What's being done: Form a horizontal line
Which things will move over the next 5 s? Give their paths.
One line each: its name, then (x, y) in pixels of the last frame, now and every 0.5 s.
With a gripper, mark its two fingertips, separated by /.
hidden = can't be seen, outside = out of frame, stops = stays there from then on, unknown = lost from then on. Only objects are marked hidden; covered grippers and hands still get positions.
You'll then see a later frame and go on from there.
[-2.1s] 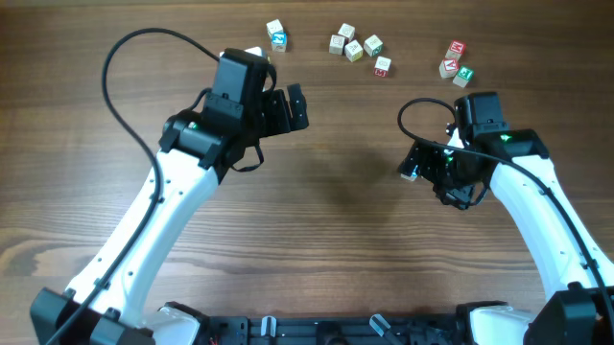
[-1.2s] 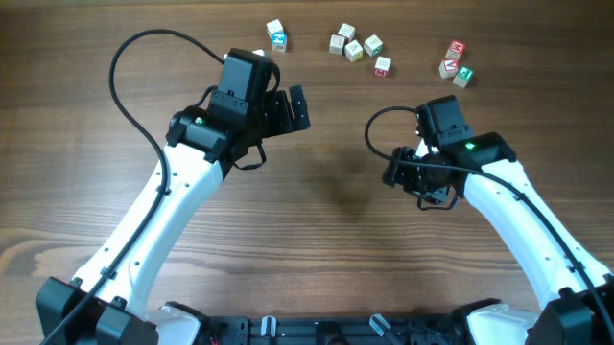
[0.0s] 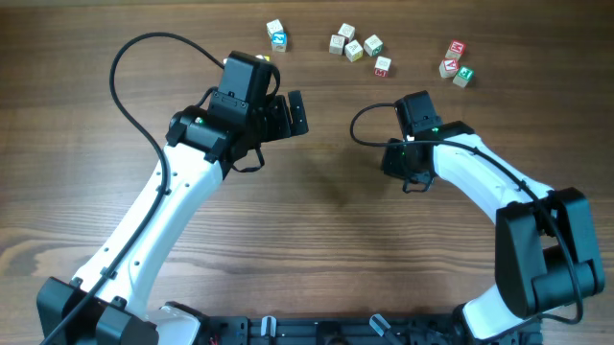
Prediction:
robot's left gripper: (254, 120)/(302, 110) (253, 122)/(301, 112) (253, 122)/(301, 112) (253, 122)/(301, 112) (253, 121)/(301, 111) (264, 118)/(310, 109) (326, 134)/(331, 134) (321, 131)/(325, 131) (320, 131)/(326, 131) (314, 135)/(328, 134) (311, 135)/(332, 134)
robot's right gripper: (394, 168)/(400, 170) (399, 172)/(402, 173) (399, 172)/(402, 173) (402, 172)/(403, 173) (397, 170)/(397, 171) (387, 157)/(387, 157) (457, 151)/(461, 154) (436, 139)/(436, 139) (426, 147)/(426, 147) (417, 149)/(417, 149) (418, 148)/(418, 149)

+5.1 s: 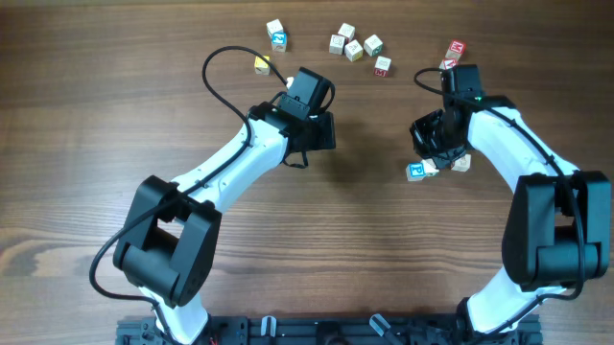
white block with red side: (460, 162) (460, 162) (460, 162) (460, 162) (460, 162) (458, 162) (449, 165) (447, 168) stops
robot's left gripper: (311, 136)/(331, 134) (309, 136)/(333, 134) (309, 136)/(333, 134) (320, 133)/(324, 133) (341, 150)/(341, 150) (344, 157)/(346, 157) stops
robot's right gripper: (418, 149)/(418, 150) (418, 155)/(418, 155) (423, 159)/(423, 160) (461, 141)/(461, 142) (482, 156)/(483, 157) (473, 158)/(474, 158) (459, 156)/(459, 156) (465, 172)/(465, 172) (460, 178)/(460, 178) (465, 169)/(465, 169) (458, 168)/(458, 168)

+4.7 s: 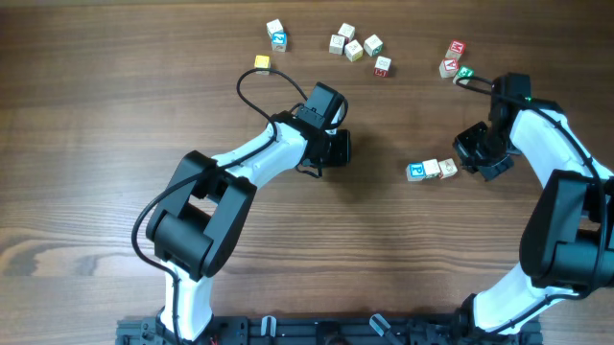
robot's right gripper: (463, 165)/(464, 166) (456, 169)/(456, 169) (453, 171)/(453, 171) (458, 192)/(459, 192) (445, 181)/(445, 182) (441, 176)/(442, 176) (460, 171)/(460, 171) (453, 142)/(454, 143) (445, 148)/(446, 148) stops

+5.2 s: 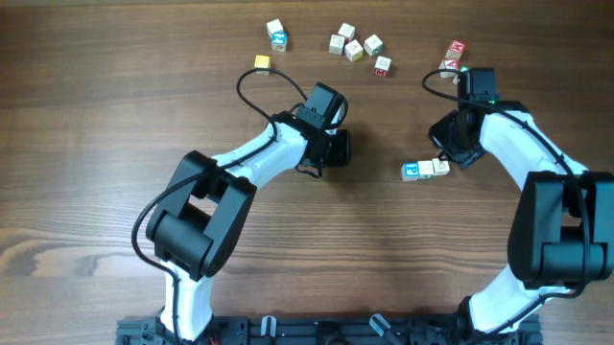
robot's right gripper: (443, 149)/(443, 149) (440, 149)/(440, 149) (440, 150)/(440, 151) (439, 151)/(440, 151) (439, 154)/(439, 154) (439, 154)/(439, 155) (439, 153)/(439, 153) (431, 143)/(431, 143) (429, 148)/(429, 148) (426, 152)/(426, 152) (426, 154)/(426, 155)

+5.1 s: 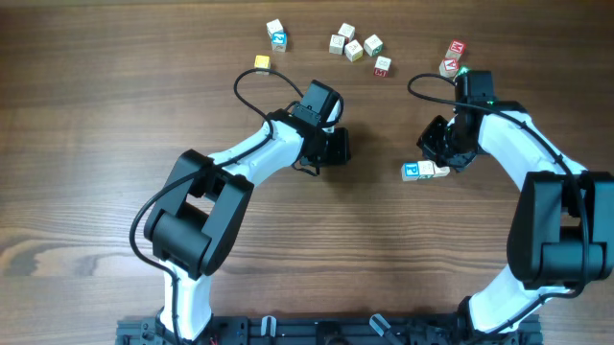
robot's left gripper: (340, 157)/(349, 156) (340, 157)/(349, 156) (340, 157)/(349, 156) (341, 157)/(349, 156) (341, 157)/(349, 156) (341, 158)/(349, 157) (341, 158)/(349, 157) (348, 158)/(349, 158) (371, 166)/(371, 166) (392, 171)/(392, 171) (400, 171)/(400, 171)
robot's right gripper: (425, 154)/(426, 155) (424, 156)/(424, 156) (424, 155)/(424, 156) (431, 150)/(432, 150) (435, 154)/(435, 154) (440, 153)/(440, 153) (441, 156)/(441, 156) (470, 171)/(470, 171) (461, 172)/(461, 173) (458, 171)/(458, 172) (455, 171)/(455, 171)

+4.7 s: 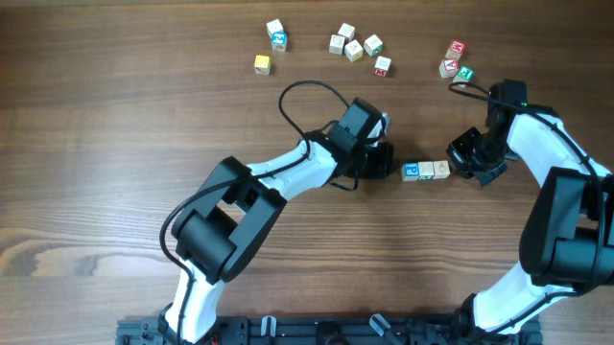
robot's left gripper: (394, 169)/(395, 169) (397, 172)/(398, 172) (399, 172)/(401, 172) (400, 171)/(402, 171) (397, 173)/(397, 173) (319, 110)/(319, 110) (164, 107)/(164, 107) (124, 124)/(177, 99) stops
robot's right gripper: (455, 171)/(455, 171) (455, 171)/(455, 171) (450, 170)/(450, 170) (450, 170)/(450, 170) (462, 172)/(462, 173) (477, 162)/(478, 163) (497, 147)/(497, 147) (505, 140)/(507, 143) (484, 140)/(517, 181) (489, 126)/(524, 165) (477, 154)/(528, 154)

